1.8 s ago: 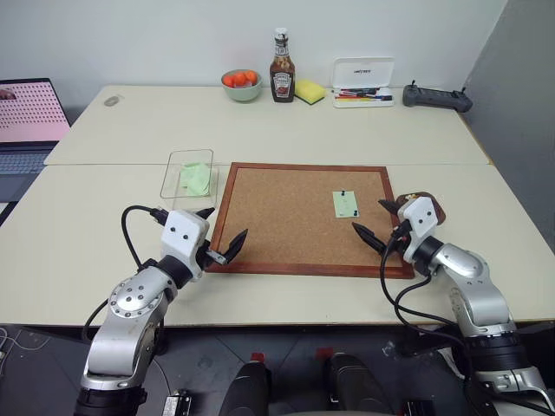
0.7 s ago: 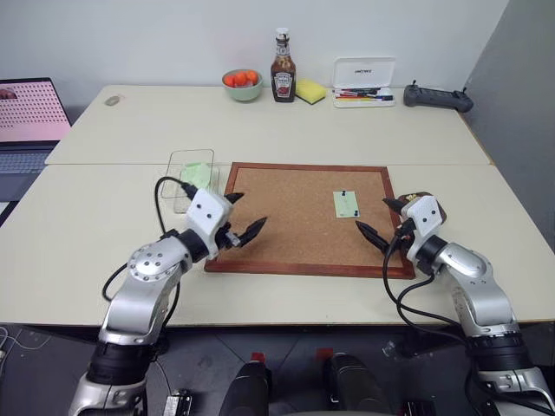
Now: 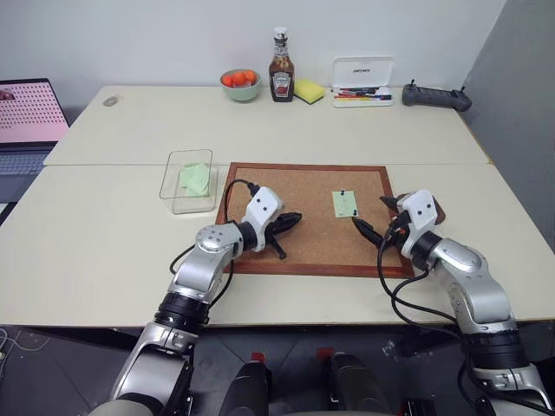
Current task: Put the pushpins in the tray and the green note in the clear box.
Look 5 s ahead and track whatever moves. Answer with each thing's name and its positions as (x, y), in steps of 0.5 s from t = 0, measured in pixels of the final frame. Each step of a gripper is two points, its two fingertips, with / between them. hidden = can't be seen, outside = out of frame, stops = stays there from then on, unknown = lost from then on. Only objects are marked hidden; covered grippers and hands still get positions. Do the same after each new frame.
blue pushpin: (343, 192) (343, 192) (343, 192) (343, 192) (342, 173) hidden hidden hidden hidden hidden (419, 206)
right gripper: (351, 218)/(379, 198) (340, 203)/(365, 185) (336, 196)/(350, 185) (340, 192)/(343, 190) (339, 172)/(343, 169) (387, 191)/(390, 188) (417, 204)/(420, 202) (415, 211)/(425, 202) (407, 208)/(431, 192) (375, 215)/(399, 198) (346, 225)/(368, 205)

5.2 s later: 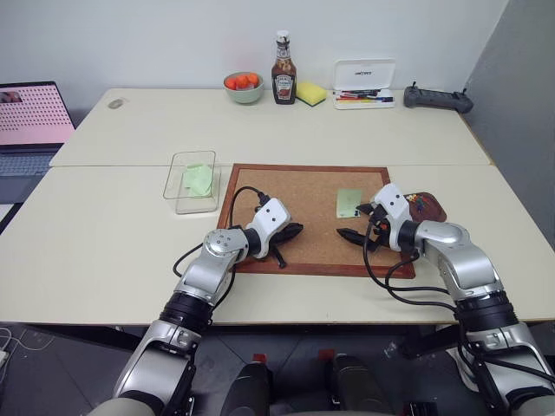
dark blue pushpin: (356, 212) (356, 212) (356, 212) (354, 204) (352, 194) hidden hidden hidden (422, 209) stops
right gripper: (336, 230)/(356, 208) (343, 221)/(355, 209) (353, 213)/(355, 211) (351, 204)/(353, 202) (349, 193)/(351, 191) (427, 205)/(428, 203) (420, 211)/(424, 205) (411, 204)/(434, 181) (342, 230)/(358, 209) (335, 218)/(350, 203) (336, 211)/(341, 205)

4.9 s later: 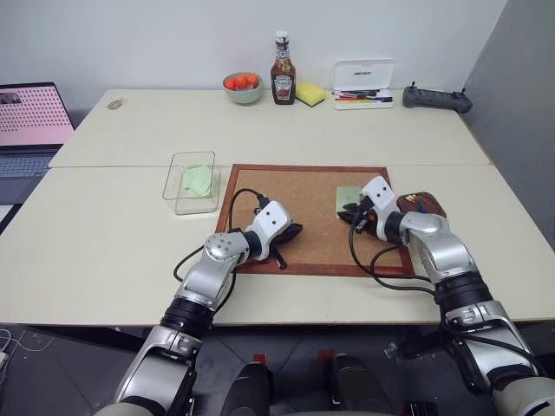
green note: (349, 202) (346, 205) (340, 203) (336, 200) (336, 200) (336, 200) (336, 200) (336, 200) (337, 198) (338, 196) (339, 192)
clear pushpin: (342, 211) (337, 203) (346, 196) hidden hidden hidden hidden hidden hidden hidden hidden
left gripper: (300, 224)/(303, 226) (300, 224)/(303, 226) (301, 224)/(304, 226) (300, 224)/(303, 225) (302, 224)/(304, 225) (301, 224)/(304, 225) (285, 212)/(289, 220) (272, 207)/(285, 224) (274, 207)/(288, 223) (287, 206)/(297, 214) (298, 196)/(313, 201)
right gripper: (336, 213)/(343, 206) (333, 203)/(336, 199) (344, 196)/(345, 193) (403, 200)/(405, 198) (418, 208)/(421, 202) (409, 201)/(428, 176) (361, 213)/(371, 186) (343, 213)/(347, 193) (340, 210)/(342, 204) stops

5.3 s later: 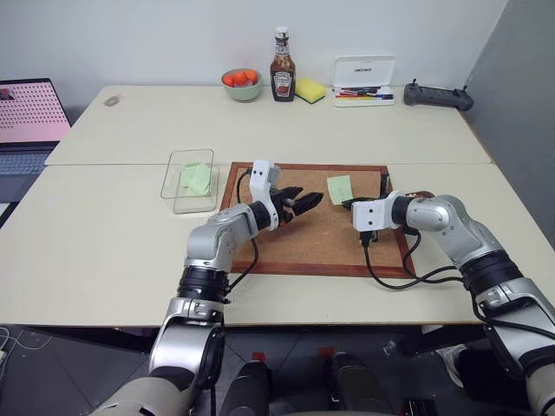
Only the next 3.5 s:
green note: (340, 190) (334, 192) (332, 195) (311, 184) (284, 169) (249, 158) (195, 164) (194, 177)
left gripper: (304, 188)/(324, 193) (327, 190)/(340, 189) (335, 193)/(340, 192) (312, 181)/(316, 180) (283, 165)/(286, 164) (246, 153)/(250, 153) (191, 157)/(198, 157) (179, 161)/(205, 160)
right gripper: (341, 205)/(342, 202) (337, 207)/(337, 205) (335, 210)/(335, 208) (331, 210)/(335, 196) (326, 208)/(336, 180) (317, 207)/(332, 168) (299, 208)/(313, 171) (296, 215)/(308, 177)

